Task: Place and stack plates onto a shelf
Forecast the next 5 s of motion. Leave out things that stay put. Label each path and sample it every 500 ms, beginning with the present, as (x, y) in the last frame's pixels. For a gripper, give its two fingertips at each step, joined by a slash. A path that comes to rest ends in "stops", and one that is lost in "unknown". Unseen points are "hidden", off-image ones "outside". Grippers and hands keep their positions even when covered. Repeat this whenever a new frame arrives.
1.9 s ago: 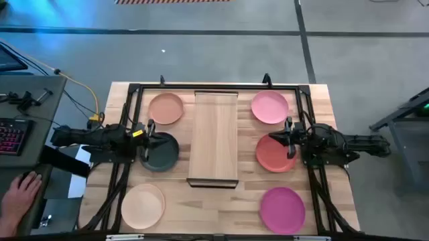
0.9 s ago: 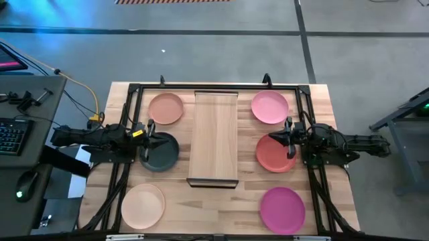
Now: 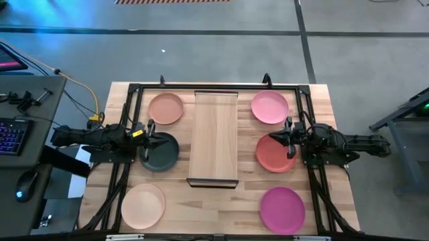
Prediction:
light pink plate: (269, 107) (269, 107) (269, 107) (269, 107) (269, 107) (269, 107) (269, 107) (270, 102) (270, 95) (265, 92) (234, 102)
robot's right gripper: (269, 135)/(269, 135) (269, 135)/(269, 135) (269, 135)/(269, 135) (288, 105)/(288, 105) (289, 85)/(290, 85) (282, 115)/(291, 118) (282, 115)/(289, 120) (281, 117)/(285, 120) (284, 116)/(284, 117) (288, 90)/(288, 90) (251, 76)/(251, 76)

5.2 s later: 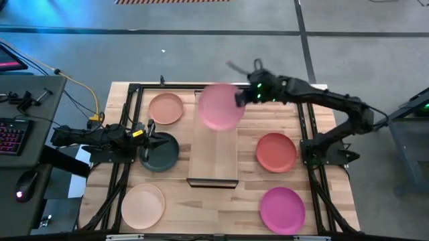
light pink plate: (221, 106) (217, 119) (216, 114) stops
robot's left gripper: (170, 141)/(170, 141) (170, 141)/(170, 141) (170, 141)/(170, 141) (170, 141)/(170, 141) (170, 141)/(170, 141) (170, 141)/(170, 141) (170, 141)/(170, 141) (170, 140)/(170, 140) (170, 138)/(170, 138) (170, 138)/(170, 138) (156, 107)/(156, 107)
robot's right gripper: (239, 95)/(239, 95) (234, 108)/(234, 108) (234, 104)/(234, 104) (235, 104)/(235, 104) (235, 99)/(241, 97) (268, 105)/(275, 101) (255, 126)/(257, 118) (257, 127)/(257, 125) (267, 128)/(267, 128) stops

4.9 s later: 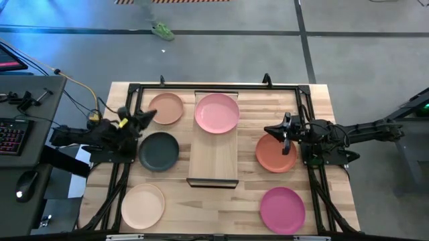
tan plate: (166, 108) (166, 108) (166, 108) (166, 108) (166, 108) (165, 107) (172, 103) (186, 104) (202, 135) (211, 156) (213, 157)
robot's left gripper: (157, 111)/(157, 111) (155, 91)/(160, 92) (147, 101)/(155, 99) (149, 118)/(156, 116) (153, 123)/(159, 119) (154, 121)/(154, 121) (151, 97)/(151, 97) (159, 83)/(159, 83) (191, 131)/(191, 131) (196, 141)/(196, 141) (197, 142)/(198, 143)

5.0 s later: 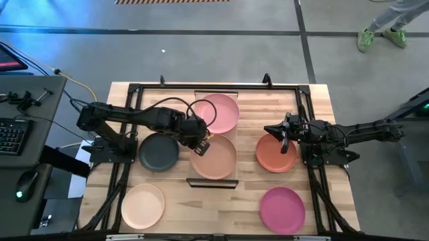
robot's left gripper: (197, 142)/(198, 143) (196, 139)/(198, 141) (181, 102)/(184, 105) (186, 120)/(187, 123) (182, 116)/(183, 119) (181, 115)/(182, 118) (181, 115)/(182, 118) (181, 115)/(182, 118) (181, 115)/(182, 118) (178, 112)/(178, 115) (164, 102)/(165, 105)
robot's right gripper: (264, 128)/(264, 128) (264, 128)/(264, 128) (269, 120)/(269, 120) (259, 119)/(259, 119) (260, 115)/(260, 115) (270, 113)/(276, 107) (283, 139)/(291, 133) (281, 141)/(289, 138) (284, 141)/(288, 140) (285, 140)/(286, 140) (291, 137)/(291, 137)

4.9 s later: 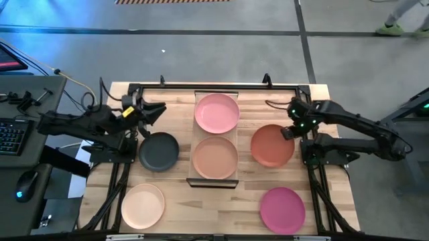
coral red plate: (272, 146) (273, 147) (234, 124) (217, 112) stops
robot's right gripper: (289, 137)/(289, 137) (289, 136)/(289, 136) (248, 111)/(248, 111) (230, 101)/(230, 101) (235, 100)/(235, 100) (235, 100)/(235, 100) (232, 100)/(237, 96) (243, 99)/(248, 93) (248, 111)/(249, 106) stops

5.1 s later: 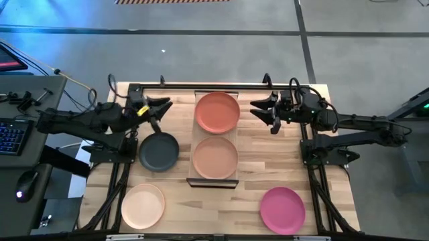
dark grey plate: (159, 151) (159, 151) (159, 151) (159, 151) (159, 151) (159, 150) (162, 139) (159, 123) (164, 100) (179, 86) (206, 102)
robot's left gripper: (170, 98)/(172, 101) (154, 116)/(160, 120) (155, 125)/(160, 131) (158, 127)/(162, 133) (156, 131)/(159, 137) (156, 133)/(157, 134) (152, 126)/(152, 126) (146, 107)/(146, 108) (145, 87)/(145, 87) (160, 77)/(160, 77) (195, 89)/(195, 89)

